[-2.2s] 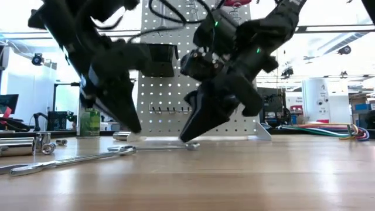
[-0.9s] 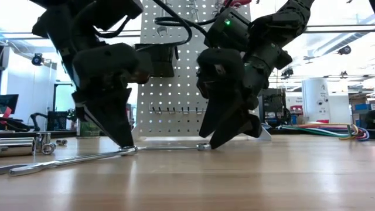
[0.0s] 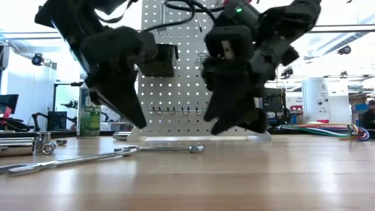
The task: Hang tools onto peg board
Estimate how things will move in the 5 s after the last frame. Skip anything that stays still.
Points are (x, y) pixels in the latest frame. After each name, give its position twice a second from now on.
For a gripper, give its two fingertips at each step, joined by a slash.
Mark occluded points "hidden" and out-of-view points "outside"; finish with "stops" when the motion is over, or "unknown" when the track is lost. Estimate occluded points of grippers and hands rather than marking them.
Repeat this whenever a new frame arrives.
silver combination wrench: (159, 149) (159, 149) (166, 149) (165, 150) (164, 150) (164, 150) (172, 150) (175, 149) (176, 150) (182, 153) (190, 150)
large silver ratchet wrench: (73, 160) (73, 160) (73, 160) (72, 161) (71, 161) (70, 162) (72, 162) (72, 162) (73, 162) (77, 164) (79, 166)
robot's left gripper: (142, 127)/(142, 127) (122, 148)/(122, 148) (130, 153)/(130, 153) (136, 149)/(136, 149) (156, 131)/(156, 131) (152, 147)/(152, 147) (159, 155)/(159, 155) (162, 153)/(162, 153) (166, 151)/(166, 151) (181, 167)/(181, 167) (183, 166)/(183, 166)
robot's right gripper: (209, 123)/(215, 134) (208, 114)/(215, 128) (231, 142)/(238, 153) (220, 132)/(225, 143) (210, 135)/(216, 145) (217, 135)/(224, 144) (217, 140)/(224, 149) (213, 137)/(219, 146) (218, 151)/(225, 160) (218, 154)/(223, 161) (223, 163)/(223, 164)

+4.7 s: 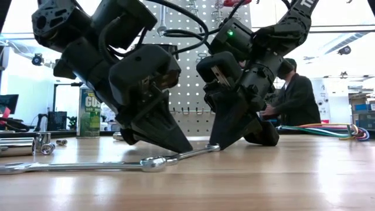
silver combination wrench: (186, 154) (193, 147) (207, 147) (223, 149) (224, 150) (223, 151) (223, 152) (223, 152) (203, 152) (187, 149) (185, 149)
robot's left gripper: (183, 167)/(183, 167) (183, 166)/(183, 166) (190, 116)/(190, 116) (209, 124)/(209, 124) (220, 143)/(220, 143) (204, 160)/(204, 160) (210, 124)/(210, 124) (246, 143)/(246, 143) (208, 158)/(208, 158) (184, 154)/(184, 154) (172, 141)/(172, 141)
robot's right gripper: (221, 158)/(225, 163) (220, 161)/(220, 161) (227, 102)/(227, 102) (239, 129)/(239, 129) (224, 141)/(230, 148) (224, 139)/(230, 149) (226, 134)/(232, 146) (218, 131)/(223, 141) (237, 135)/(240, 146) (216, 130)/(220, 142) (212, 136)/(217, 146)

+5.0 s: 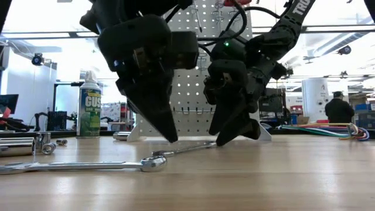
silver combination wrench: (185, 149) (185, 149) (187, 149) (190, 149) (191, 148) (191, 149) (189, 149) (190, 149) (189, 149) (189, 147) (198, 145)
robot's left gripper: (172, 141)/(172, 141) (160, 157)/(160, 157) (169, 170)/(169, 170) (172, 170)/(172, 170) (169, 171)/(169, 171) (164, 175)/(164, 175) (158, 176)/(158, 176) (159, 176)/(159, 176) (160, 175)/(160, 175) stops
robot's right gripper: (212, 136)/(217, 146) (211, 138)/(217, 148) (209, 134)/(215, 145) (207, 118)/(210, 130) (205, 132)/(207, 135) (204, 141)/(209, 147) (212, 142)/(217, 149) (212, 144)/(217, 151) (211, 140)/(215, 148) (215, 134)/(218, 142) (211, 120)/(212, 126)

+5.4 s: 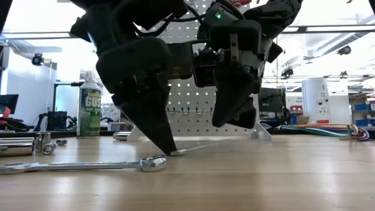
silver combination wrench: (212, 144) (220, 151) (220, 151) (222, 149) (226, 152) (226, 152) (229, 151) (231, 151) (235, 150) (243, 150) (244, 149)
robot's left gripper: (166, 171)/(166, 171) (165, 172)/(165, 172) (167, 172)/(167, 172) (167, 172)/(167, 172) (169, 171)/(169, 171) (170, 170)/(170, 170) (176, 167)/(176, 167) (179, 166)/(179, 166) (187, 161)/(187, 161) (194, 160)/(194, 160) (196, 160)/(196, 160)
robot's right gripper: (216, 123)/(216, 123) (255, 138)/(255, 140) (258, 141)/(269, 155) (255, 137)/(266, 156) (282, 157)/(288, 169) (299, 126)/(309, 137) (279, 145)/(289, 158) (277, 150)/(289, 162) (280, 149)/(294, 160) (281, 145)/(294, 155) (306, 149)/(321, 158)

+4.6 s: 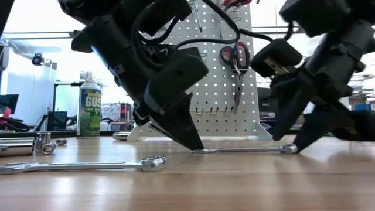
silver combination wrench: (245, 150) (244, 149) (244, 149) (244, 149) (244, 149) (244, 149) (244, 149) (244, 148) (241, 146) (239, 144) (236, 132)
robot's right gripper: (289, 149)/(304, 160) (302, 149)/(316, 158) (273, 140)/(285, 150) (276, 144)/(288, 154) (310, 141)/(320, 146) (282, 150)/(294, 159) (295, 144)/(304, 150) (284, 147)/(295, 155) (273, 153)/(283, 161) (274, 152)/(276, 155) (263, 115)/(263, 116)

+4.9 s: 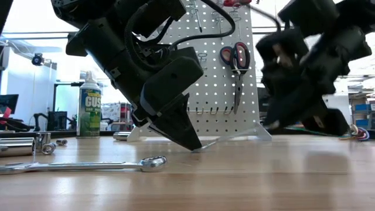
silver combination wrench: (236, 135) (236, 117) (239, 87) (245, 50) (227, 42) (208, 34) (199, 9) hidden hidden hidden hidden
robot's left gripper: (194, 163)/(194, 163) (201, 148)/(201, 148) (215, 57)/(215, 57) (224, 42)/(229, 26) (222, 54)/(229, 33) (225, 44)/(225, 43) (220, 18)/(220, 18) outside outside outside outside
robot's right gripper: (267, 129)/(269, 131) (259, 104)/(259, 104) (276, 79)/(276, 79) (275, 43)/(275, 43) (251, 23)/(251, 23) (241, 15)/(241, 15) (253, 5)/(252, 14) (266, 39)/(268, 44) (272, 57)/(275, 60) (269, 53)/(272, 58) (269, 54)/(272, 57)

